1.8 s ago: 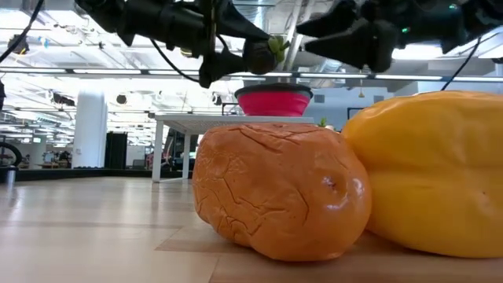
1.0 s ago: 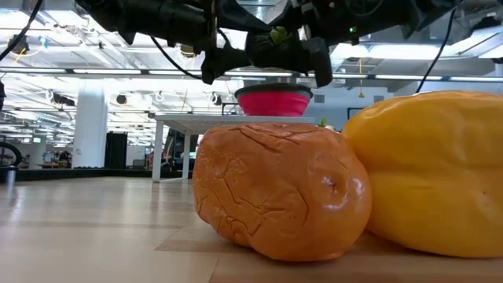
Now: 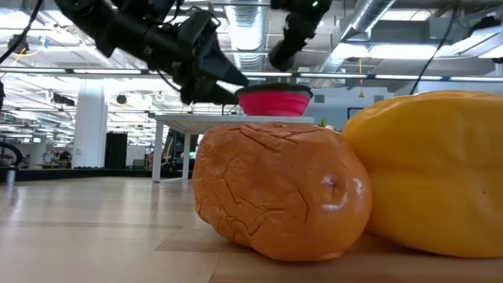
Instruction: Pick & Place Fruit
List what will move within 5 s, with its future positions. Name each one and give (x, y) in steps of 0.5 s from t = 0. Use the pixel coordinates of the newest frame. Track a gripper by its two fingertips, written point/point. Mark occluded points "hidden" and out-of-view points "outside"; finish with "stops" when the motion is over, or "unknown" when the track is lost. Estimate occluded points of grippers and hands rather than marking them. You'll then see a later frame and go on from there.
robot's left gripper: (239, 101)/(248, 85) (229, 109)/(238, 91) (230, 106)/(240, 89) (230, 106)/(240, 89) (230, 102)/(236, 85) (234, 90)/(225, 86) (262, 122)/(249, 134) (270, 150)/(252, 164) (264, 160)/(244, 173) (266, 141)/(245, 146) (260, 154)/(239, 159)
robot's right gripper: (276, 65)/(278, 64) (272, 103)/(276, 103) (273, 108)/(278, 108) (266, 93)/(274, 94) (274, 34)/(273, 44) (286, 46)/(277, 62) (321, 91)/(315, 111) (333, 87)/(325, 112) (333, 87)/(325, 111) (333, 86)/(324, 109) (330, 79)/(322, 104)

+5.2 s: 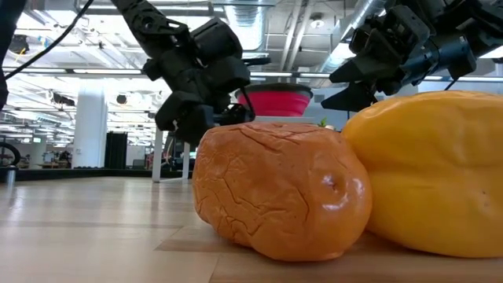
dark red fruit: hidden (198, 170) hidden hidden (207, 171) (222, 142) (247, 93) (272, 43) hidden hidden hidden
robot's left gripper: (253, 160)/(228, 165) (234, 119)/(211, 107) (235, 158)/(192, 178) (239, 170)/(196, 189) (247, 163)/(209, 175) (247, 176)/(214, 187) (279, 118)/(277, 116) (276, 39)/(287, 33) (263, 81)/(276, 78) (257, 87)/(271, 86) (254, 71)/(268, 70)
robot's right gripper: (330, 79)/(322, 104) (330, 79)/(321, 104) (330, 78)/(321, 103) (329, 77)/(321, 102) (329, 78)/(321, 103) (330, 78)/(321, 103) (328, 86)/(320, 109) (313, 91)/(307, 114) (313, 84)/(306, 108) stops

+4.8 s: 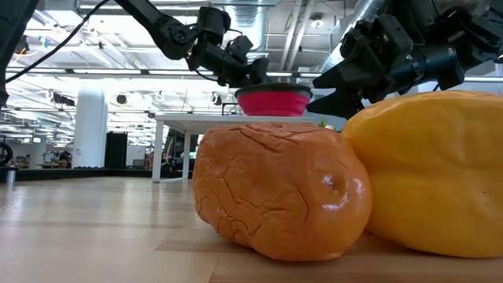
small dark red fruit: hidden hidden hidden hidden hidden hidden (331, 120) (306, 93) (281, 65) hidden hidden
robot's left gripper: (256, 86)/(271, 85) (248, 53)/(261, 50) (233, 74)/(238, 66) (216, 97)/(220, 84) (217, 92)/(223, 80) stops
robot's right gripper: (313, 84)/(306, 108) (309, 90)/(303, 108) (374, 156)/(338, 164) (389, 191)/(351, 194) (376, 197)/(341, 201) (364, 199)/(342, 203) (337, 124)/(329, 139) (305, 62)/(304, 68) (279, 76)/(281, 78) (280, 90)/(284, 93) (271, 86)/(276, 91)

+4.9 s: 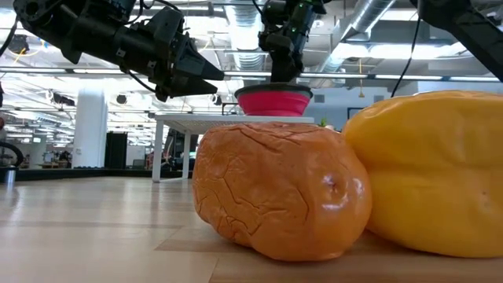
robot's left gripper: (217, 90)/(223, 78) (217, 88)/(222, 76) (216, 87)/(221, 77) (215, 80)/(219, 65) (216, 78)/(221, 63) (217, 76)/(221, 62) (234, 29)/(226, 21) (262, 59)/(250, 55) (273, 64)/(264, 75) stops
robot's right gripper: (272, 87)/(277, 92) (273, 49)/(274, 56) (330, 32)/(326, 41) (350, 90)/(327, 108) (346, 162)/(308, 166) (327, 177)/(314, 177) (259, 73)/(253, 95) (266, 56)/(252, 80) (259, 54)/(247, 78) stops

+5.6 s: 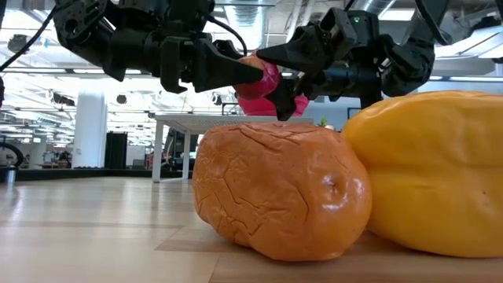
red apple: (255, 77) (250, 87) (257, 96) (273, 62) (270, 71) (267, 80) (266, 86) stops
yellow bell pepper: (443, 174) (443, 174) (443, 174) (443, 174) (443, 174) (443, 174) (443, 174) (443, 174) (443, 174) (443, 174) (431, 173)
wrinkled orange fruit: (281, 191) (281, 191) (281, 191) (281, 191) (281, 191) (281, 191) (281, 191) (281, 191) (281, 191) (281, 191) (258, 192)
robot's left gripper: (270, 69)/(265, 73) (268, 78)/(261, 79) (265, 102)/(269, 97) (274, 62)/(286, 59) (266, 67)/(279, 62) (260, 76)/(273, 72) (258, 82)/(274, 76) (248, 64)/(260, 56) (224, 86)/(227, 72) (209, 90)/(211, 71) (204, 77)/(204, 48)
robot's right gripper: (257, 57)/(245, 83) (288, 133)/(274, 160) (287, 188)/(289, 186) (272, 133)/(290, 134) (280, 96)/(302, 99) (275, 92)/(297, 97) (274, 86)/(295, 93) (270, 71)/(283, 81) outside/(303, 47) outside/(412, 80) outside/(488, 168)

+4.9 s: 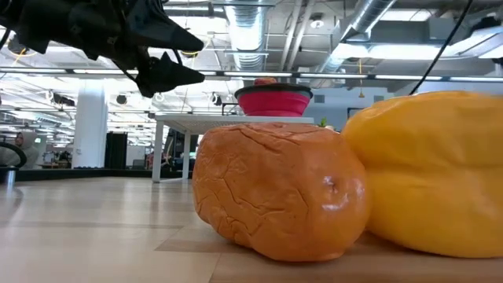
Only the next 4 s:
yellow bell pepper: (442, 174) (409, 173) (394, 172) (363, 171) (346, 155) (331, 83) (315, 55) (300, 76) (294, 85)
wrinkled orange fruit: (281, 191) (210, 192) (206, 191) (204, 191) (207, 192) stops
robot's left gripper: (205, 77)/(203, 48) (204, 79)/(207, 52) (204, 80)/(207, 53) (204, 80)/(207, 53) (204, 80)/(208, 53) (204, 79)/(211, 55) (206, 74)/(212, 52) (207, 78)/(215, 58) (208, 79)/(216, 61)
robot's right gripper: outside/(491, 127) outside/(446, 221) outside/(392, 219) (397, 175)/(339, 179) (362, 184)/(314, 187) (324, 91)/(316, 103) (315, 29)/(324, 39) (295, 78)/(304, 80) (290, 91)/(296, 94)

